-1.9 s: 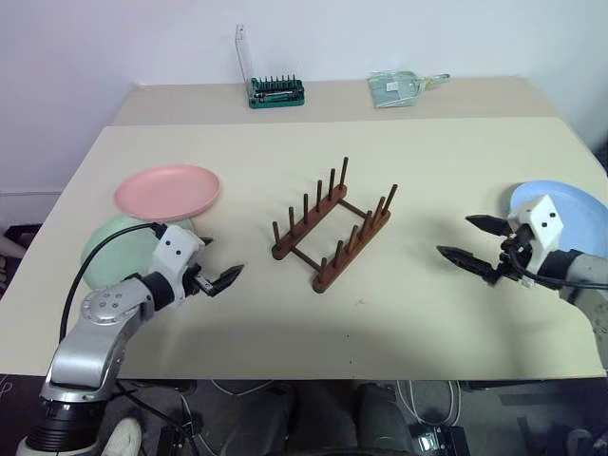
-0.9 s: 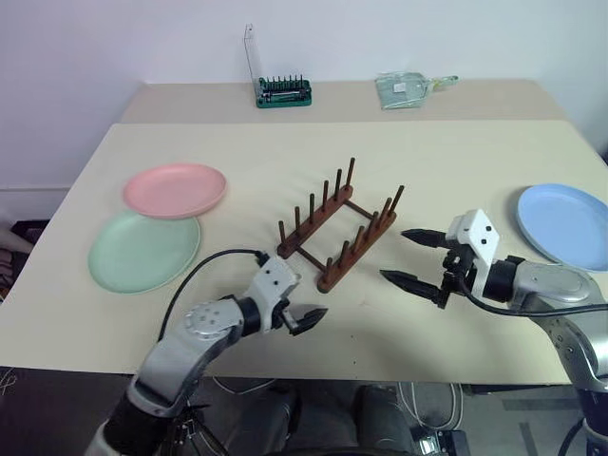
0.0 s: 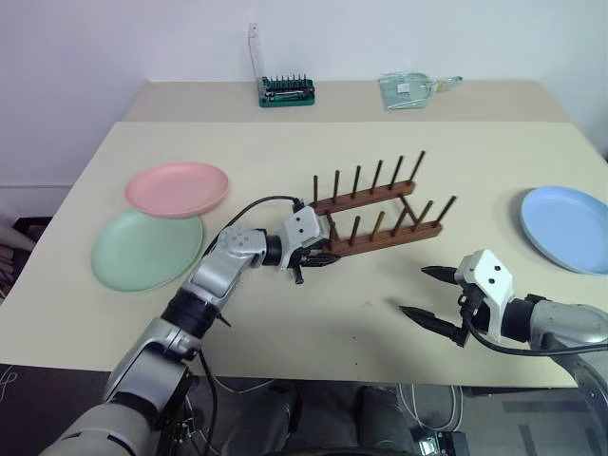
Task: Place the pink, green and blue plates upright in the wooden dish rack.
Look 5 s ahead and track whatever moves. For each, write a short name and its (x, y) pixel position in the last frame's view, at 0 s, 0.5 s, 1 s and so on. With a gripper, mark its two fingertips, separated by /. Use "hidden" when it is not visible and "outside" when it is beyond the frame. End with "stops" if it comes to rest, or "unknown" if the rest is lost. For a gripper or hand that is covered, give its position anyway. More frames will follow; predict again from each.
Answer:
wooden dish rack: (377, 211) (409, 234) (403, 230) (396, 220) (390, 210) (387, 202) (391, 203) (391, 203) (388, 203) stops
pink plate: (177, 189) (174, 189) (169, 192) (167, 193) (165, 193) (165, 192) (170, 188) (196, 164) (308, 99) (343, 99) (383, 102)
green plate: (147, 248) (144, 249) (140, 252) (137, 252) (135, 253) (135, 252) (138, 248) (138, 247) (133, 249) (131, 251) (129, 252)
blue plate: (577, 230) (573, 228) (564, 223) (561, 223) (558, 222) (557, 223) (562, 227) (562, 227) (558, 224) (554, 222) (552, 220)
left gripper: (342, 256)/(329, 238) (356, 273)/(351, 243) (340, 278)/(338, 275) (278, 220)/(264, 223) (216, 161)/(190, 172) (148, 148)/(116, 160) (157, 199)/(146, 203) (170, 172)/(165, 176) (268, 107)/(264, 111) (303, 105)/(299, 108) (309, 157)/(302, 149)
right gripper: (398, 307)/(420, 269) (393, 306)/(423, 273) (439, 296)/(443, 290) (418, 281)/(429, 263) (398, 266)/(416, 235) (375, 257)/(396, 216) (363, 274)/(378, 232) (368, 280)/(384, 236) (341, 214)/(360, 164) (358, 163)/(360, 148) (389, 150)/(392, 146)

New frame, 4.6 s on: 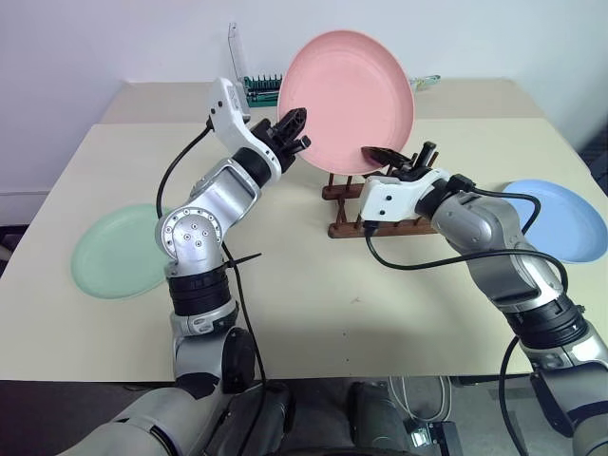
wooden dish rack: (385, 202) (382, 202) (380, 201) (376, 202) (369, 207) (368, 208) stops
pink plate: (346, 103) (392, 102) (438, 101) (460, 110) (458, 119) (452, 105) (434, 155) (436, 168) (447, 170) (451, 170) (443, 168)
green plate: (130, 251) (128, 252) (126, 253) (126, 254) (126, 254) (126, 254) (126, 254) (116, 259) (122, 256) (134, 248) (250, 159)
blue plate: (554, 221) (551, 220) (548, 218) (548, 218) (549, 218) (549, 218) (548, 217) (540, 212) (545, 215) (549, 218) (542, 213)
left gripper: (305, 108)/(302, 111) (310, 169)/(302, 159) (316, 229)/(302, 206) (320, 257)/(304, 228) (321, 259)/(305, 231) (321, 260)/(305, 232) (320, 261)/(303, 233) (211, 183)/(175, 181) (106, 233)/(93, 245) (105, 271)/(101, 277) (196, 154)/(192, 159)
right gripper: (364, 155)/(361, 148) (396, 149)/(399, 145) (428, 144)/(438, 142) (447, 148)/(458, 147) (447, 154)/(459, 153) (443, 146)/(456, 144) (427, 171)/(452, 157) (414, 122)/(450, 75) (339, 188)/(357, 139) (324, 214)/(337, 169) (313, 230)/(327, 175)

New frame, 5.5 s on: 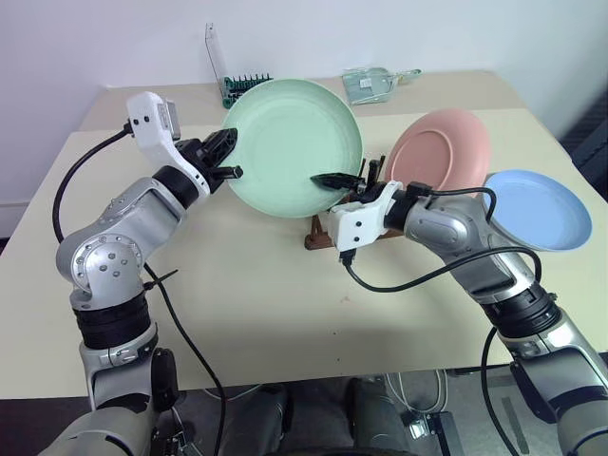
pink plate: (437, 167) (431, 166) (430, 166) (439, 168) (442, 168) (443, 174) (446, 183) (448, 188) (452, 186) stops
green plate: (292, 148) (327, 112) (376, 100) (375, 130) (396, 114) (393, 132) (386, 146) (385, 151) (393, 133) (402, 115) (407, 127)
left gripper: (236, 129)/(232, 133) (155, 59)/(146, 63) (278, 226)/(257, 205) (296, 253)/(278, 225) (298, 253)/(279, 226) (299, 252)/(280, 226) (301, 251)/(281, 225) stops
right gripper: (313, 182)/(310, 178) (340, 154)/(342, 148) (369, 124)/(381, 123) (369, 143)/(380, 142) (386, 126)/(397, 125) (381, 134)/(394, 133) (372, 138)/(384, 137) (376, 135)/(387, 134) (388, 109)/(401, 108) (401, 84)/(414, 83) (409, 85)/(423, 84)

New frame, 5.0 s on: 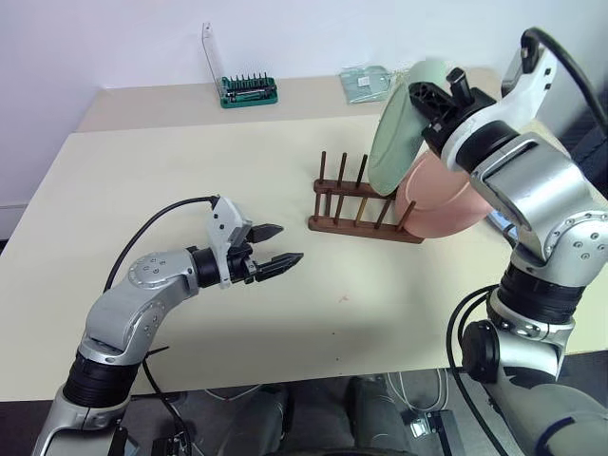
green plate: (407, 127) (394, 162) (390, 171) (392, 171) (391, 171) (387, 169) (384, 168) (385, 169) (381, 169) stops
blue plate: (537, 207) (537, 207) (543, 210) (546, 212) (549, 210) (562, 164) (526, 12) (348, 51) (343, 90) (337, 130) (328, 155)
left gripper: (304, 255)/(284, 228) (304, 255)/(284, 228) (307, 255)/(288, 228) (321, 261)/(305, 232) (325, 262)/(309, 231) (317, 257)/(299, 228) (291, 233)/(270, 208) (273, 227)/(252, 204) (274, 229)/(254, 205) (276, 231)/(255, 207) (280, 233)/(259, 209)
right gripper: (409, 85)/(423, 84) (393, 123)/(406, 122) (462, 87)/(499, 69) (539, 236)/(588, 210) (496, 240)/(522, 226) (515, 190)/(526, 179) (496, 14)/(510, 9) (351, 9)/(362, 8) (342, 52)/(353, 50) (333, 95)/(344, 92) (322, 100)/(334, 96)

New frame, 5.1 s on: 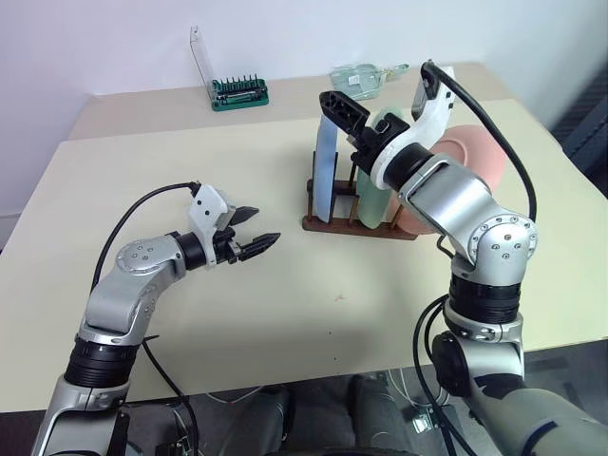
wooden dish rack: (360, 199) (368, 200) (366, 200) (359, 201) (355, 203) (357, 203) (357, 203) (356, 203) (355, 203) (353, 205) (344, 213)
pink plate: (447, 180) (457, 182) (454, 181) (438, 179) (443, 195) (446, 196) (445, 195) (444, 194) (442, 193) (437, 195) (411, 202)
green plate: (380, 168) (409, 179) (407, 178) (398, 181) (394, 185) (396, 185) (387, 179) (377, 175) (370, 174) (364, 175) (351, 181)
blue plate: (326, 158) (335, 163) (333, 163) (324, 163) (321, 162) (323, 162) (322, 164) (321, 164) (320, 164) (318, 165) (310, 165)
left gripper: (281, 234)/(260, 209) (299, 253)/(281, 224) (319, 258)/(303, 229) stops
right gripper: (319, 96)/(333, 91) (481, 94)/(502, 85) (509, 193)/(514, 188) (482, 162)/(485, 157) (530, 142)/(535, 137) (432, 207)/(435, 201) (409, 177)/(412, 170) (434, 183)/(437, 177) (477, 196)/(480, 190) (480, 193)/(483, 187) (444, 178)/(447, 171)

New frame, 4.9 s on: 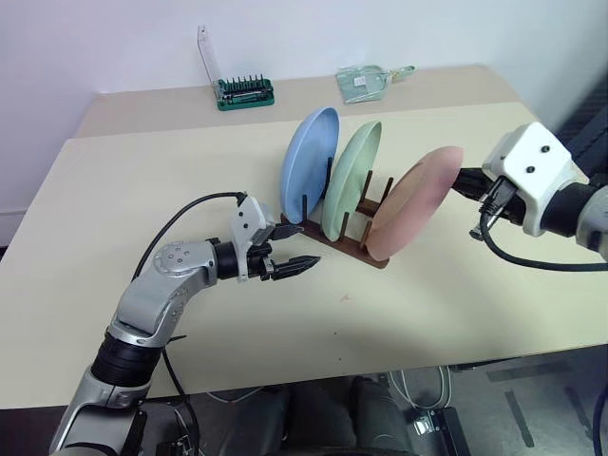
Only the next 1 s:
pink plate: (414, 202) (398, 200) (400, 201)
right gripper: (445, 179)/(447, 172) (442, 175)/(444, 169) (465, 200)/(466, 195)

